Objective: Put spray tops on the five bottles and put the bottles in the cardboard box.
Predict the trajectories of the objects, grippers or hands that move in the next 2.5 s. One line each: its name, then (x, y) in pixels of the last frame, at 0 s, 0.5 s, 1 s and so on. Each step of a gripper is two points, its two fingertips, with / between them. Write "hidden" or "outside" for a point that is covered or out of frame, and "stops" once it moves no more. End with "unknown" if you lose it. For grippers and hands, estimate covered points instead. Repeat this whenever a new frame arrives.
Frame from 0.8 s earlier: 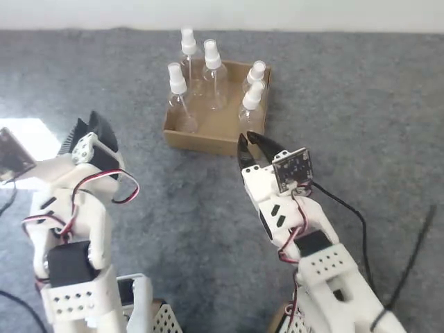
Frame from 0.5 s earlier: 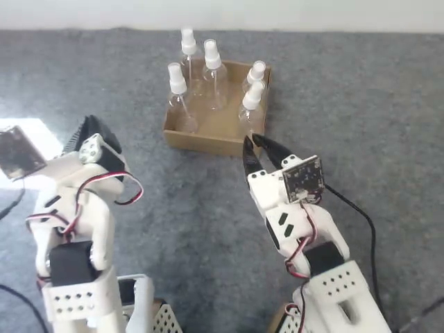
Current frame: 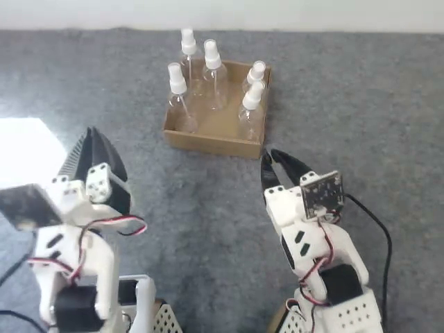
left gripper: (89, 127)/(94, 126) (106, 145)/(111, 144) (120, 163)/(141, 161) (133, 185)/(166, 181) (134, 202)/(146, 200) (137, 211)/(143, 209)
right gripper: (265, 151)/(271, 150) (291, 163)/(297, 162) (291, 180)/(297, 180) (291, 201)/(296, 200) (290, 225)/(294, 224) (290, 230)/(294, 228)

